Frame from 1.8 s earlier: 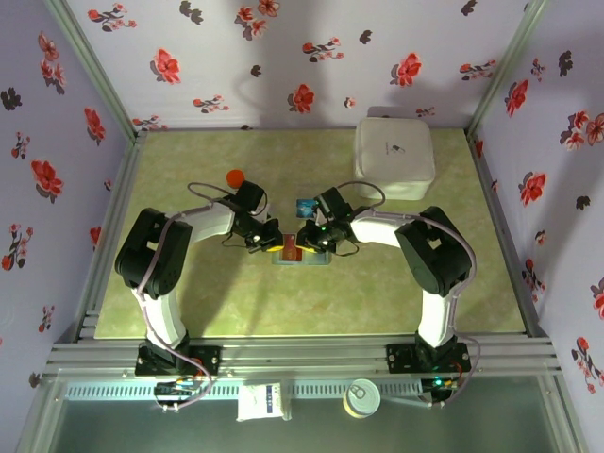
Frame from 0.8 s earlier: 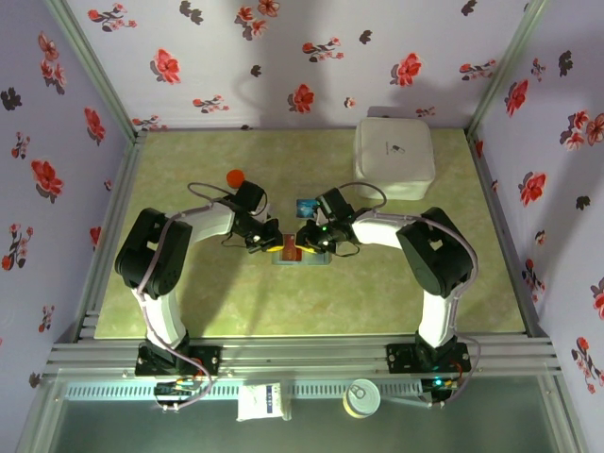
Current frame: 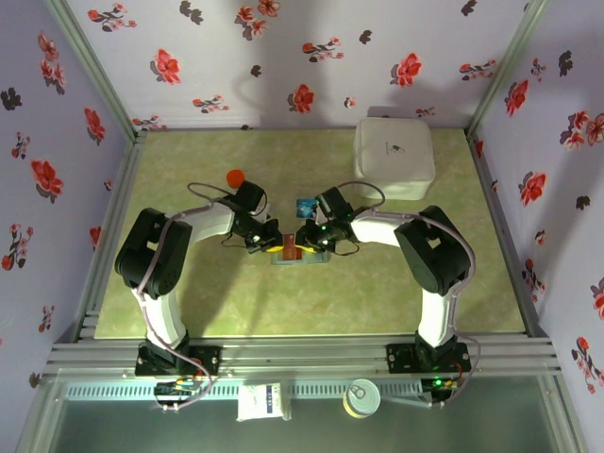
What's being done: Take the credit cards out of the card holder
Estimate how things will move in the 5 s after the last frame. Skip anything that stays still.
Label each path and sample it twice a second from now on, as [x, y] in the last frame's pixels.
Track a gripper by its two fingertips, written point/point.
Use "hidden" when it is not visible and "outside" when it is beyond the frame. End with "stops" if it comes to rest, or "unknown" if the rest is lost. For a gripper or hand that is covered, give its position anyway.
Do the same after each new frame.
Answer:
first red credit card: [293, 247] [293, 247] [294, 246] [303, 244] [314, 238] [325, 224] [325, 212] [316, 188] [313, 187] stops
robot's left gripper: [282, 247]/[282, 247] [282, 247]/[282, 247] [282, 247]/[282, 247] [282, 247]/[282, 247] [282, 246]/[282, 246] [282, 239]/[282, 239] [273, 237]/[273, 237] [270, 236]/[270, 236] [268, 238]/[268, 238] stops
robot's right gripper: [297, 245]/[302, 247] [297, 245]/[300, 247] [303, 245]/[304, 245] [311, 241]/[311, 241] [319, 236]/[319, 236] [328, 221]/[328, 221] [328, 209]/[328, 209] [317, 184]/[317, 184] [316, 181]/[316, 181] [317, 177]/[318, 174] [310, 179]/[312, 173]

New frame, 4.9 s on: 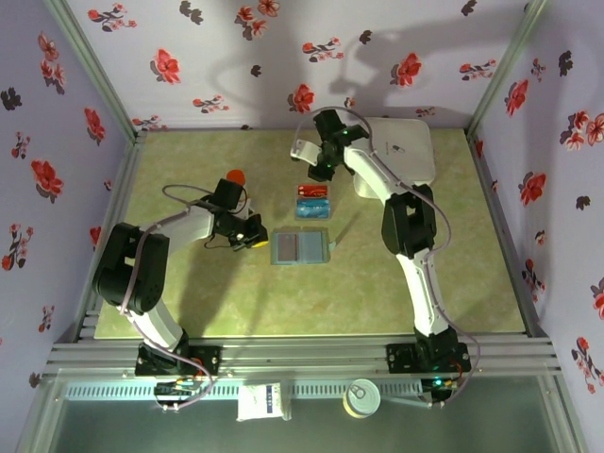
robot's left gripper: [267, 241]/[267, 241] [266, 242]/[266, 242] [267, 240]/[267, 240] [270, 237]/[270, 237] [275, 245]/[275, 245] [275, 249]/[275, 249] [274, 249]/[274, 249] [274, 250]/[274, 250] [274, 250]/[274, 250] [275, 242]/[275, 242] [281, 242]/[286, 240]
robot's right gripper: [312, 176]/[314, 171] [310, 184]/[312, 179] [307, 181]/[312, 174] [302, 199]/[308, 198] [285, 224]/[290, 225] [284, 239]/[292, 242] [286, 244]/[293, 246] [292, 249]/[298, 251] [295, 250]/[299, 251] stops

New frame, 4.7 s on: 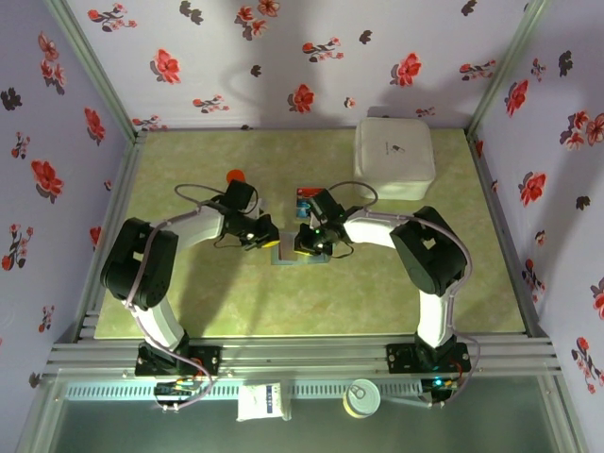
robot's left gripper: [278, 241]/[279, 241] [281, 243]/[287, 240] [280, 247]/[287, 244] [288, 242]/[291, 241] [295, 238]/[299, 236] [303, 241]/[307, 239] [310, 241]/[317, 238] [310, 242]/[319, 238] [306, 238]/[315, 234] [280, 244]/[286, 241] [279, 243]/[279, 243]
robot's right gripper: [297, 250]/[299, 251] [297, 249]/[300, 250] [297, 249]/[300, 250] [297, 249]/[300, 250] [312, 240]/[316, 242] [327, 237]/[331, 239] [328, 237]/[333, 240] [327, 236]/[333, 240] [320, 237]/[325, 240] [293, 238]/[298, 240] [291, 242]/[295, 244]

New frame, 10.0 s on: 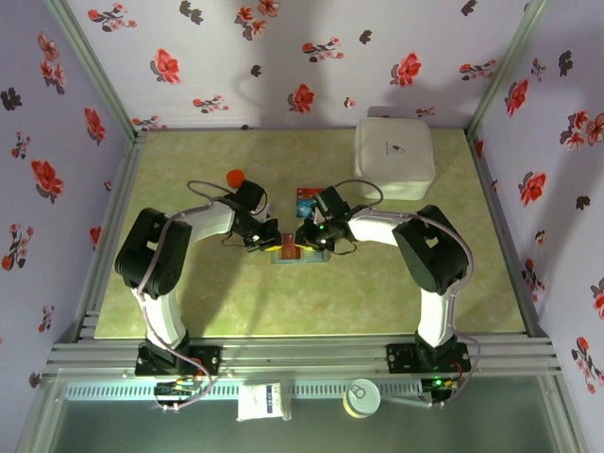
second red credit card: [291, 246] [291, 246] [291, 245] [294, 245] [302, 240] [311, 231] [312, 216] [313, 200] [313, 185] [313, 190] [311, 193]
robot's right gripper: [296, 244]/[302, 246] [295, 243]/[298, 245] [297, 243]/[299, 244] [300, 243]/[301, 244] [311, 240]/[311, 240] [317, 227]/[317, 227] [327, 215]/[327, 215] [324, 191]/[324, 190] [315, 181]/[315, 181] [315, 188]/[316, 184] [316, 188]/[317, 183]

